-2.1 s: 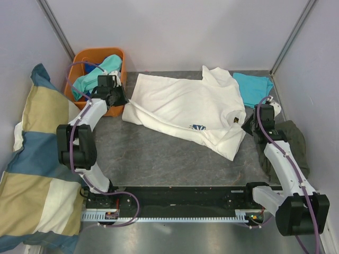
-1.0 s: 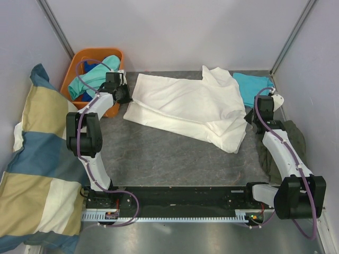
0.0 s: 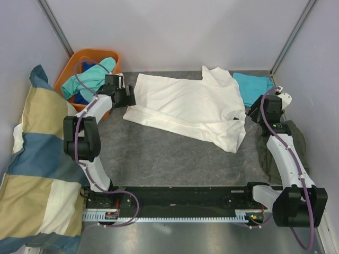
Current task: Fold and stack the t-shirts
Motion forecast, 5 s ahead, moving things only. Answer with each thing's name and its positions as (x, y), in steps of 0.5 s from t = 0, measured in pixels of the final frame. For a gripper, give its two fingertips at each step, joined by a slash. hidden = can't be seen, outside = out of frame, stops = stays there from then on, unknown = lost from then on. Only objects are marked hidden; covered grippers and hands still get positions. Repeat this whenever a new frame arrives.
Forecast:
white t-shirt: (191, 107) (191, 107) (191, 107) (191, 107) (191, 107) (190, 108) (187, 116) (180, 129) (176, 133) stops
robot's left gripper: (119, 106)/(134, 103) (128, 117)/(144, 115) (98, 109)/(115, 103) (101, 112)/(117, 106) (103, 114)/(118, 108) (102, 115)/(118, 109) (102, 118)/(118, 112) (102, 118)/(118, 112) (101, 118)/(118, 112) stops
robot's right gripper: (251, 110)/(263, 118) (215, 121)/(227, 123) (172, 132)/(182, 126) (150, 126)/(158, 117) (152, 131)/(158, 123) (154, 128)/(154, 128) (157, 143)/(157, 143) (151, 173)/(151, 173) (140, 174)/(145, 164) (138, 158)/(144, 147) (134, 169)/(141, 154)

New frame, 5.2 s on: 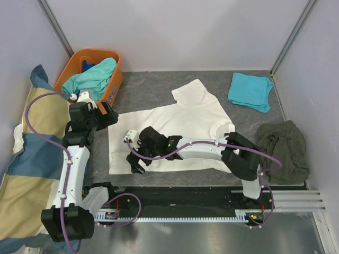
robot's left gripper: (100, 121)/(117, 114) (100, 121)/(116, 114) (100, 121)/(116, 114) (100, 121)/(117, 114) (101, 121)/(117, 114) (101, 121)/(117, 115) (106, 121)/(121, 115) (108, 121)/(123, 116) stops
robot's right gripper: (133, 171)/(139, 156) (136, 177)/(143, 164) (136, 176)/(143, 162) (137, 173)/(144, 159) (138, 166)/(146, 152) (136, 153)/(144, 139) (183, 130)/(199, 122) (205, 145)/(216, 143) (213, 152)/(220, 153) (214, 155)/(220, 156) (213, 157)/(218, 158)

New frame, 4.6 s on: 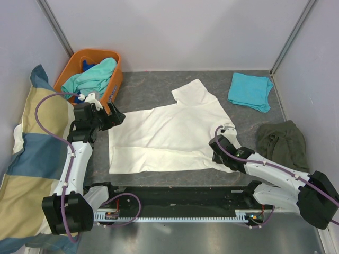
robot's right gripper: (214, 156)/(220, 156) (212, 157)/(217, 158) (211, 158)/(216, 159) (211, 158)/(216, 159) (212, 161)/(216, 162) (213, 161)/(213, 161) (203, 149)/(203, 149) (197, 141)/(197, 141) (196, 136)/(202, 135) (197, 125)/(210, 124) (200, 141)/(213, 140)

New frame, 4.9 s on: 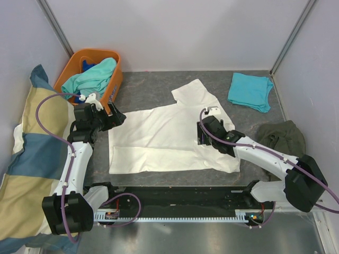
robot's right gripper: (200, 137)/(213, 136) (202, 147)/(215, 146) (204, 136)/(216, 136) (204, 117)/(217, 117) (204, 127)/(218, 127) (205, 136)/(219, 137) (205, 125)/(219, 125) (203, 114)/(218, 113) (205, 140)/(221, 140) (203, 133)/(219, 134) (195, 111)/(210, 111)

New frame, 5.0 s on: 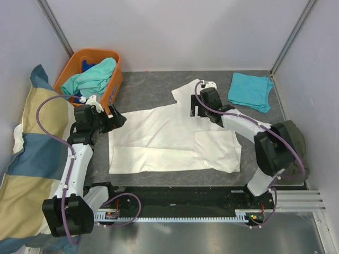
white t-shirt: (176, 133) (176, 133) (182, 131) stops
robot's left gripper: (110, 123)/(125, 118) (110, 124)/(125, 119) (110, 124)/(125, 119) (110, 126)/(125, 121) (129, 134)/(145, 134) (121, 127)/(137, 122) (104, 108)/(118, 101) (108, 113)/(122, 106) stops
robot's right gripper: (193, 111)/(208, 110) (184, 103)/(197, 103) (197, 99)/(210, 101) (203, 99)/(217, 103) (177, 103)/(191, 101) (164, 144)/(176, 134) (141, 157)/(149, 142) (132, 151)/(134, 145) (135, 158)/(137, 152) (137, 159)/(138, 157) (137, 158)/(137, 158)

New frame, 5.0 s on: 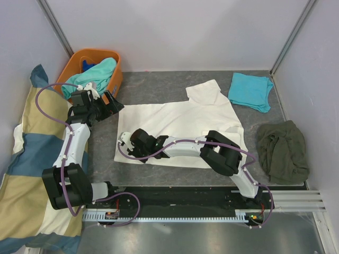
robot's left gripper: (109, 113)/(123, 106) (110, 113)/(123, 106) (110, 114)/(123, 107) (129, 120)/(140, 115) (142, 118)/(155, 115) (145, 118)/(157, 116) (150, 115)/(163, 113) (150, 115)/(163, 113) (150, 115)/(162, 113) (139, 104)/(154, 103) (136, 115)/(151, 114)
robot's right gripper: (137, 158)/(137, 158) (137, 158)/(137, 158) (134, 167)/(134, 167) (139, 169)/(139, 169) (138, 168)/(138, 168) (137, 168)/(137, 168) (136, 169)/(136, 169) (136, 178)/(137, 174) (144, 164)/(149, 154) (180, 109)/(190, 107) (188, 103)/(197, 103)

